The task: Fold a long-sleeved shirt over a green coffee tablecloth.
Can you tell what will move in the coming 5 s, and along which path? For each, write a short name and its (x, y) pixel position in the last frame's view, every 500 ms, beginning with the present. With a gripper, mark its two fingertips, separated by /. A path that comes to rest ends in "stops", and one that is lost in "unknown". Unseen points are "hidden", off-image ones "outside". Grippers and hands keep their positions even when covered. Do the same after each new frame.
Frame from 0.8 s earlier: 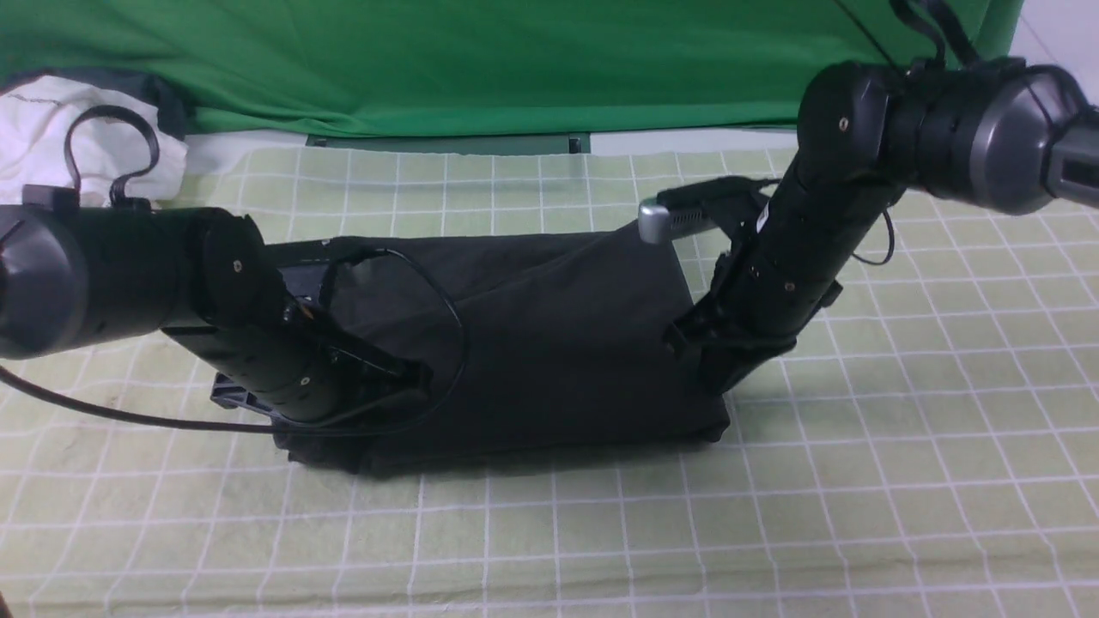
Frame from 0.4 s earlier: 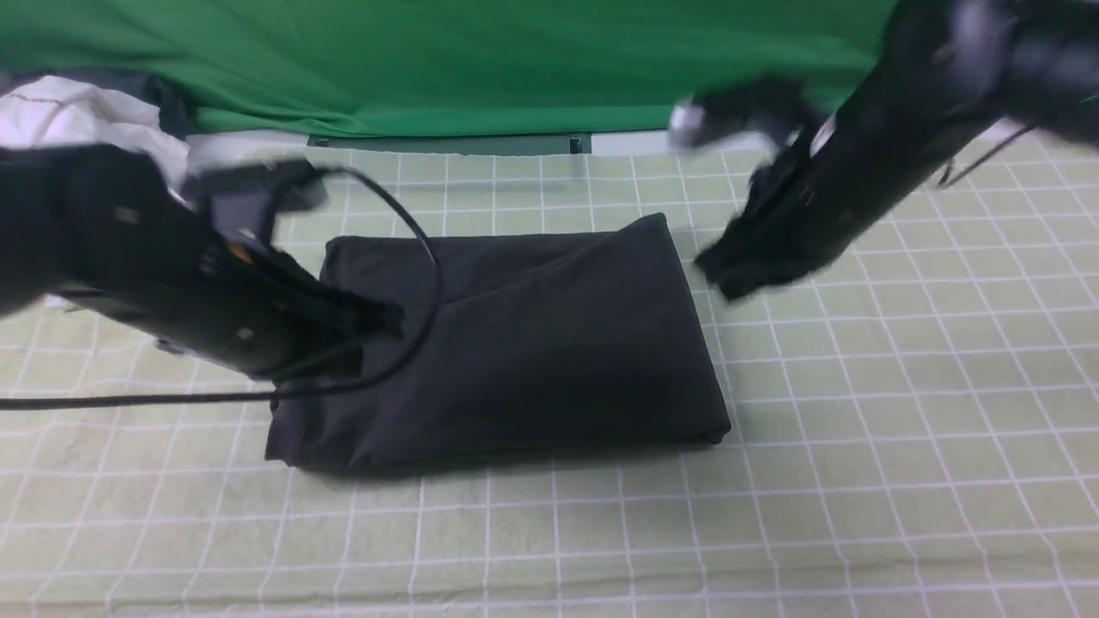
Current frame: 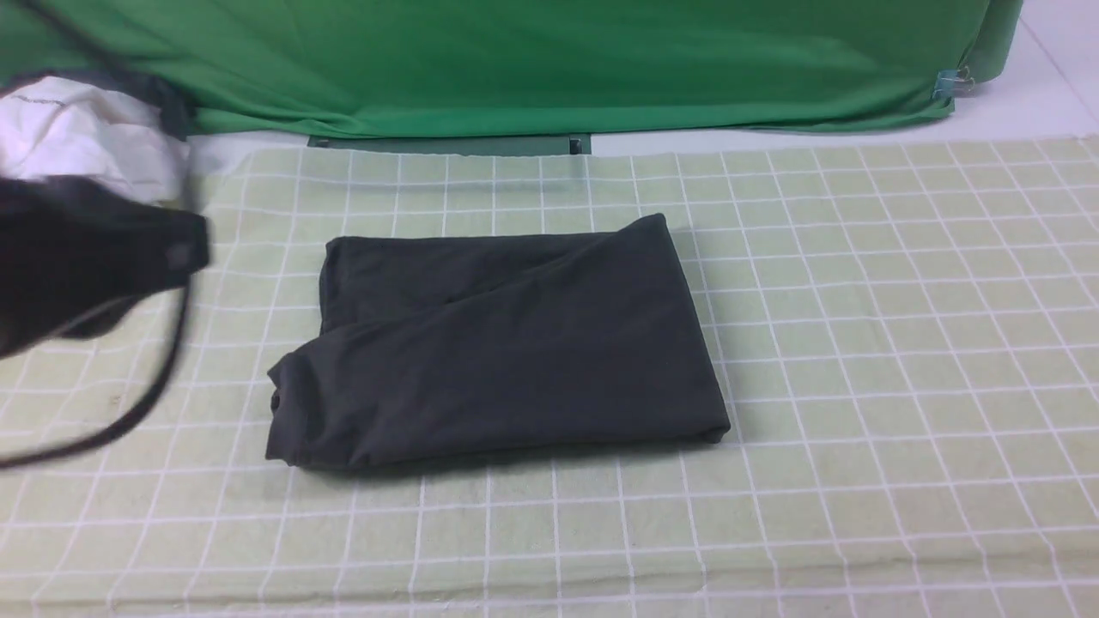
robot's left gripper: (188, 242)/(190, 242) (51, 428)/(53, 428) (55, 385)/(57, 385) (46, 369)/(48, 369) outside/(2, 389) (22, 502)/(25, 502) (36, 518)/(38, 518) stops

